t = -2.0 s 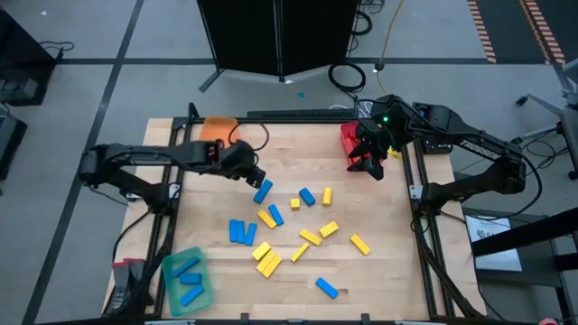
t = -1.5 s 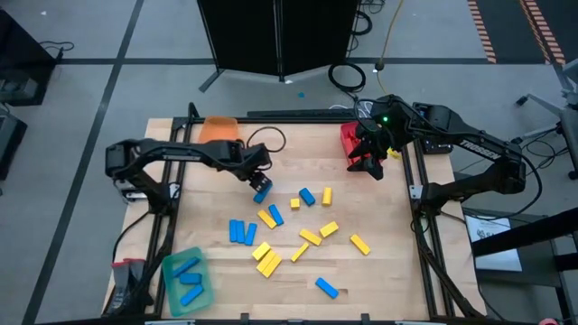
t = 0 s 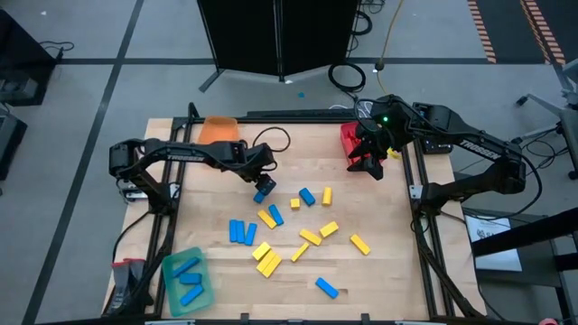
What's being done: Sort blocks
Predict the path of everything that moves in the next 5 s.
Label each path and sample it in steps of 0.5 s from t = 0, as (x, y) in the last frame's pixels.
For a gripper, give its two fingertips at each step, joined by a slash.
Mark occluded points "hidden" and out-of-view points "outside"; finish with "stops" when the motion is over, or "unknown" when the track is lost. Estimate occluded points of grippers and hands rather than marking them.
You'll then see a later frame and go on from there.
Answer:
long blue block: (263, 191) (263, 191) (263, 191) (263, 191) (261, 190) (259, 191) (260, 189) (267, 181) (278, 163) (265, 168) (240, 194)
robot's left gripper: (259, 175)/(267, 183) (257, 181)/(266, 190) (259, 185)/(268, 194) (258, 186)/(267, 195) (257, 188)/(265, 195) (257, 190)/(262, 195) (259, 187)/(264, 192) (268, 180)/(272, 185) (276, 163)/(281, 168) (265, 161)/(270, 167) (241, 195)/(244, 203)

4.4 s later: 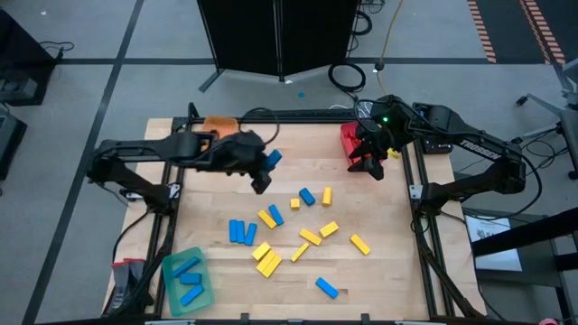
long blue block: (270, 162) (246, 189) (216, 216) (192, 242) (190, 266) (189, 280) (190, 287) (191, 291) (193, 295) (195, 297) (196, 299)
robot's left gripper: (269, 160)/(273, 166) (246, 186)/(249, 193) (211, 216)/(215, 224) (189, 240)/(193, 248) (186, 258)/(190, 266) (182, 273)/(186, 282) (187, 287)/(190, 295) (192, 292)/(194, 300) (196, 296)/(198, 303) (197, 293)/(200, 304) (188, 278)/(194, 289)

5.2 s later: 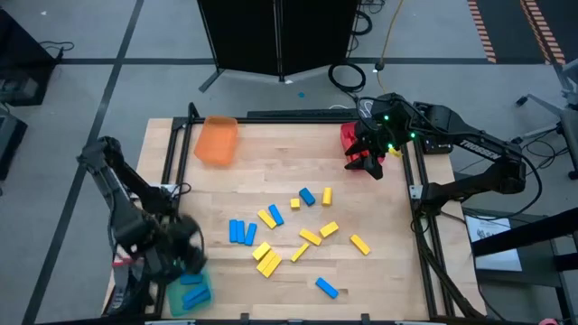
robot's left gripper: (196, 247)/(205, 254) (223, 203)/(233, 207) (266, 165)/(273, 173) (284, 163)/(286, 174) (307, 160)/(306, 172) (313, 174)/(308, 185) (312, 187)/(306, 196) (313, 189)/(306, 198) (317, 176)/(314, 187) (313, 176)/(309, 187) (311, 182)/(304, 199)

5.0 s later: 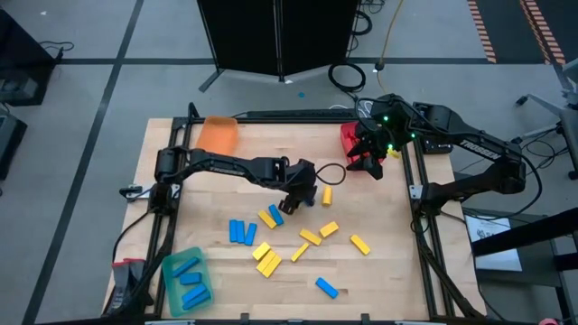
short blue block: (307, 196) (307, 196) hidden hidden hidden hidden (289, 178) (239, 224) (204, 257) (191, 278) (190, 291)
small yellow cube: hidden (295, 204) hidden hidden (277, 205) stops
robot's left gripper: (311, 182)/(304, 199) (315, 182)/(304, 196) (314, 188)/(303, 202) (316, 192)/(305, 203) (309, 194)/(302, 201) (313, 185)/(309, 192) (289, 173)/(288, 182) (231, 218)/(233, 227) (202, 253)/(206, 261) (183, 268)/(187, 277) (182, 288)/(185, 297)

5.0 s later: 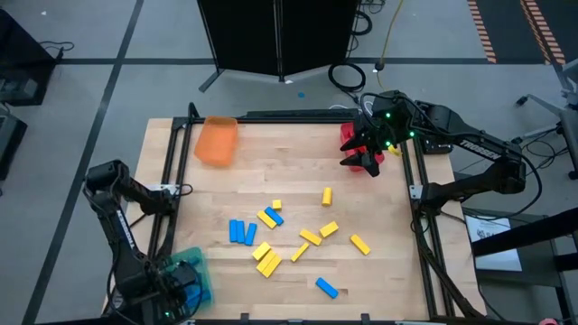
short blue block: (190, 291) (191, 293) (190, 297) (187, 303) stops
robot's left gripper: (182, 288)/(185, 297) (186, 291)/(189, 299) (186, 296)/(190, 310) (186, 285)/(191, 298) (216, 212)/(224, 217) (245, 211)/(256, 212) (251, 225)/(263, 228) (248, 225)/(258, 228) (246, 228)/(256, 232) (250, 230)/(256, 233) (261, 221)/(265, 225)

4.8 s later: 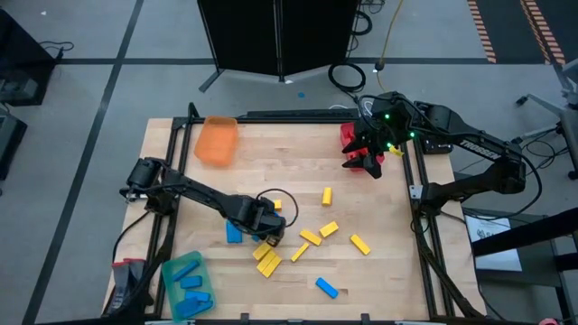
blue block: (258, 230) hidden hidden hidden hidden hidden hidden (190, 293) stops
robot's left gripper: (260, 225)/(265, 229) (245, 233)/(249, 238) (200, 276)/(205, 282) (188, 290)/(192, 295) (191, 289)/(194, 295) (189, 285)/(194, 296) (192, 267)/(201, 275) (217, 213)/(229, 214) (225, 215)/(235, 218) (219, 222)/(230, 225) (222, 225)/(233, 227)

